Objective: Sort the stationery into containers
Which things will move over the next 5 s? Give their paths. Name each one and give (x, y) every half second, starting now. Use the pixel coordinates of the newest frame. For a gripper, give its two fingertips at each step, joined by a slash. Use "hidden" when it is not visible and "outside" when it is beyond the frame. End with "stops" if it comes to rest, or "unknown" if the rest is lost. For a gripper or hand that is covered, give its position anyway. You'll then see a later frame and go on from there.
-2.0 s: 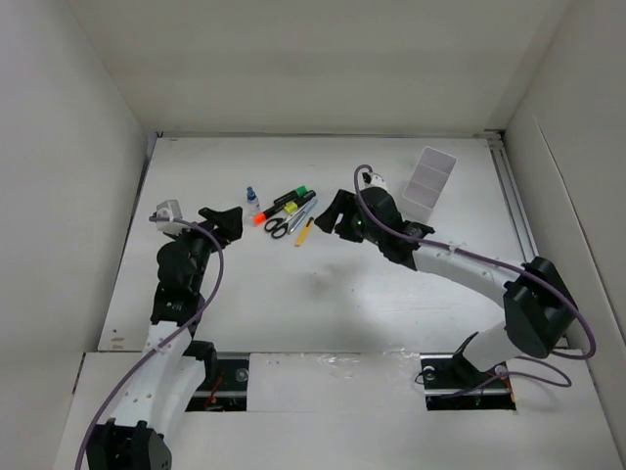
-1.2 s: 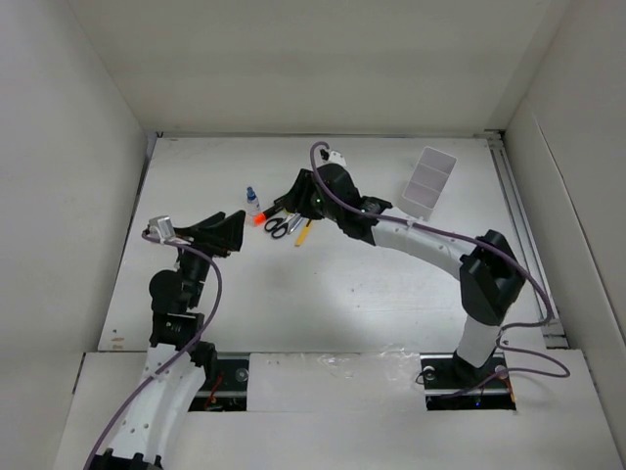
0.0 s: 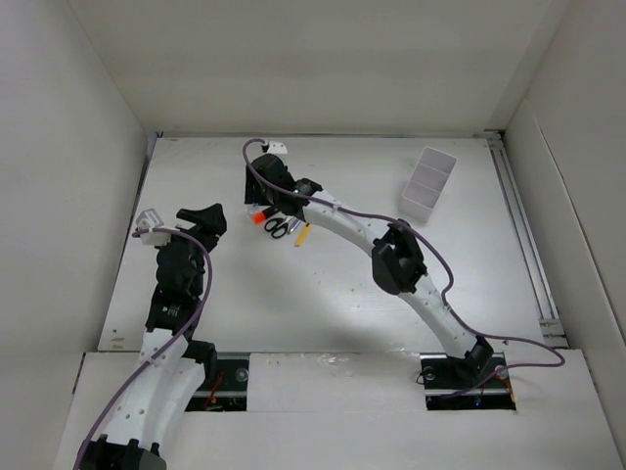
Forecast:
small clear bottle with blue cap: (253, 201) (251, 201) (246, 203) (250, 198) (354, 174) (417, 170) (429, 178) hidden hidden (413, 195) hidden
left gripper: (179, 211)/(219, 205) (180, 211)/(221, 205) (180, 211)/(221, 205) (182, 211)/(223, 204) (208, 203)/(243, 210) (248, 195)/(275, 213) (274, 192)/(294, 215) (271, 194)/(291, 218) (268, 196)/(288, 221) (274, 210)/(297, 229) (274, 211)/(296, 231)
right gripper: (246, 202)/(264, 204) (243, 204)/(259, 204) (243, 202)/(254, 204) (247, 196)/(258, 199) (353, 171)/(362, 178) (414, 167)/(421, 176) (423, 176)/(429, 185) (417, 181)/(424, 190) (412, 186)/(419, 194) (410, 186)/(417, 197) (402, 186)/(414, 200)

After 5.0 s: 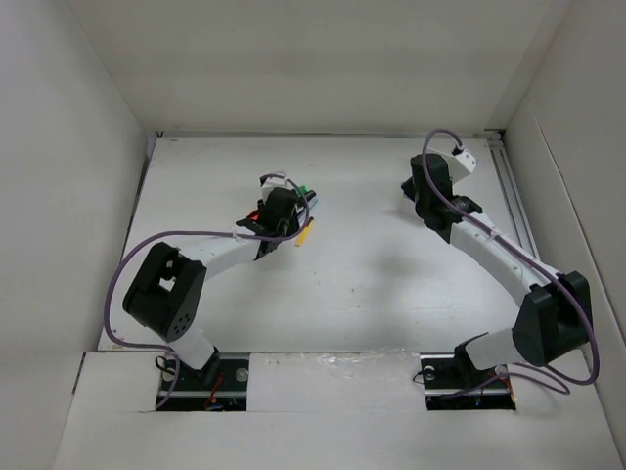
black highlighter with green cap: (291, 195) (291, 195) (291, 195) (291, 195) (291, 195) (291, 195) (288, 191) (286, 188) (282, 189) (293, 152) (323, 206)
left gripper: (274, 211)/(296, 231) (243, 201)/(264, 215) (247, 199)/(272, 212) (257, 189)/(284, 198) (268, 193)/(293, 197) (274, 196)/(295, 200) (277, 196)/(294, 199) (279, 195)/(293, 197) (275, 195)/(289, 197) (285, 155)/(298, 158) (317, 203)/(325, 210)
right gripper: (402, 186)/(414, 200) (398, 186)/(411, 201) (385, 185)/(400, 200) (371, 187)/(385, 202) (369, 187)/(384, 202) (370, 187)/(383, 202) (370, 187)/(384, 202) (369, 186)/(384, 202) (363, 186)/(382, 202) (353, 187)/(378, 202) (346, 190)/(373, 203)

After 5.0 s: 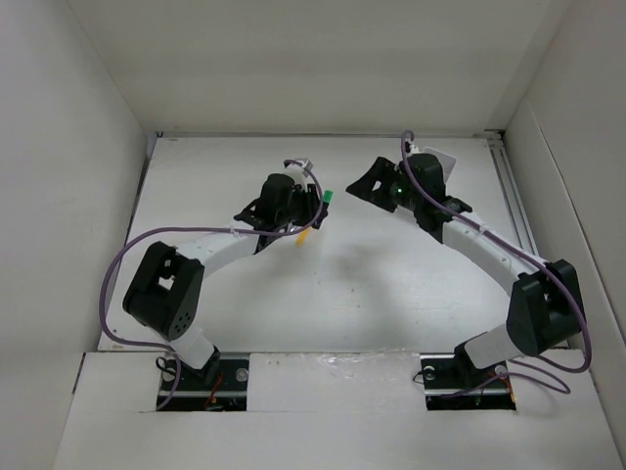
black highlighter with green cap: (324, 209) (338, 212) (343, 212) (430, 166) hidden hidden hidden hidden hidden hidden hidden
left gripper: (318, 205)/(326, 212) (332, 211)/(338, 220) (339, 205)/(349, 224) (312, 183)/(328, 206) (271, 192)/(291, 213) (266, 196)/(291, 215) (248, 199)/(274, 213) (247, 201)/(273, 212) (280, 205)/(303, 211) (291, 205)/(311, 209) (295, 205)/(309, 208)
right gripper: (346, 190)/(373, 203) (341, 201)/(357, 209) (344, 202)/(352, 208) (434, 159)/(440, 168) (442, 153)/(449, 160) (433, 157)/(441, 163) (433, 159)/(445, 170) (422, 174)/(434, 191) (415, 184)/(427, 201) (411, 182)/(425, 201) (409, 182)/(423, 201)

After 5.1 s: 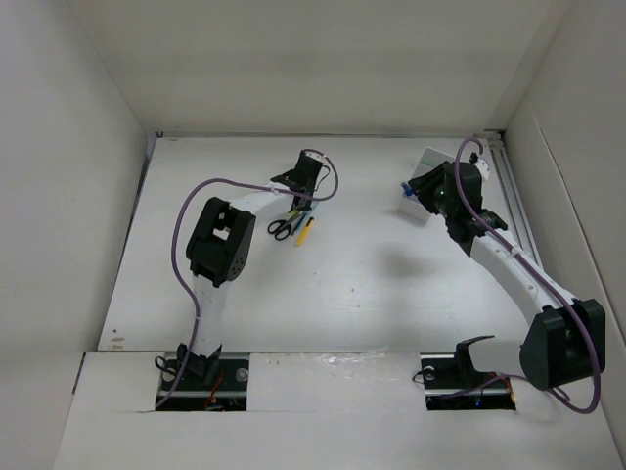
black highlighter with yellow cap: (300, 203) (298, 201) (298, 201) (298, 202) (298, 202) (312, 208) (336, 218) (348, 219) (350, 219) (369, 206) (424, 168)
left gripper: (295, 205)/(308, 208) (292, 203)/(306, 206) (295, 191)/(308, 194) (292, 204)/(310, 207) (292, 204)/(306, 207) (307, 208)/(318, 212) (331, 214)/(340, 222) (343, 215)/(351, 224) (344, 212)/(353, 224) (337, 202)/(351, 221) (313, 190)/(333, 213)
right gripper: (409, 182)/(423, 201) (398, 181)/(415, 200) (381, 187)/(394, 200) (380, 187)/(394, 200) (380, 187)/(393, 200) (372, 190)/(387, 203) (361, 195)/(377, 207) (354, 198)/(369, 209) (353, 202)/(361, 208) (373, 191)/(380, 197) (429, 160)/(435, 168)

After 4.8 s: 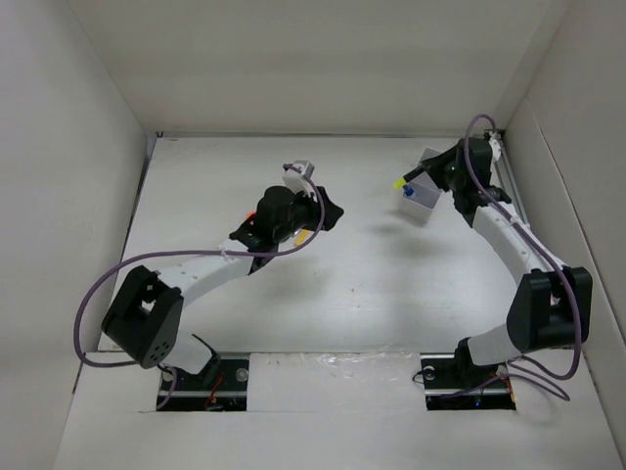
black highlighter with yellow cap: (410, 176) (453, 151) hidden hidden hidden hidden (444, 169) (444, 169) (444, 169) hidden (444, 169)
black highlighter with orange cap: (264, 211) hidden hidden hidden hidden hidden (264, 211) (264, 211) (264, 207) (284, 180) (318, 205)
left gripper: (324, 189)/(342, 212) (290, 191)/(311, 214) (275, 193)/(296, 220) (262, 196)/(285, 216) (257, 199)/(282, 213) (269, 202)/(292, 210) (276, 205)/(297, 210) (257, 209)/(278, 214) (260, 208)/(274, 212) (278, 180)/(291, 184) (313, 204)/(322, 210)
right gripper: (420, 164)/(425, 171) (447, 152)/(453, 160) (432, 155)/(440, 163) (425, 157)/(437, 169) (422, 170)/(431, 189) (419, 184)/(430, 201) (426, 181)/(436, 200) (423, 179)/(435, 199) (420, 178)/(434, 198) (398, 176)/(414, 195) (361, 194)/(376, 205)

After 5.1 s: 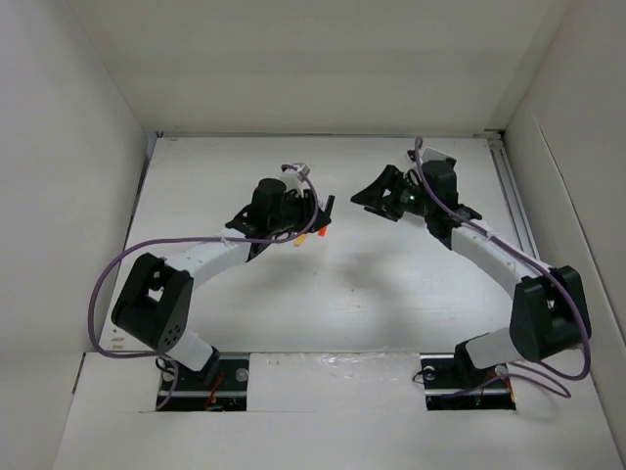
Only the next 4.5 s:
black highlighter with orange cap: (327, 215) (341, 218) (349, 214) (401, 179) hidden hidden hidden hidden (430, 168) (430, 168)
left gripper: (322, 213)/(330, 221) (336, 216)/(344, 224) (338, 210)/(349, 224) (319, 200)/(338, 224) (311, 195)/(328, 219) (310, 194)/(326, 219) (304, 194)/(320, 219) (292, 199)/(308, 223) (279, 212)/(298, 228) (283, 223)/(296, 234)
right gripper: (351, 200)/(366, 209) (340, 204)/(352, 211) (342, 201)/(352, 208) (402, 170)/(410, 179) (432, 156)/(439, 163) (422, 154)/(431, 162) (416, 157)/(426, 166) (411, 168)/(425, 182) (405, 193)/(419, 210) (402, 199)/(417, 216)

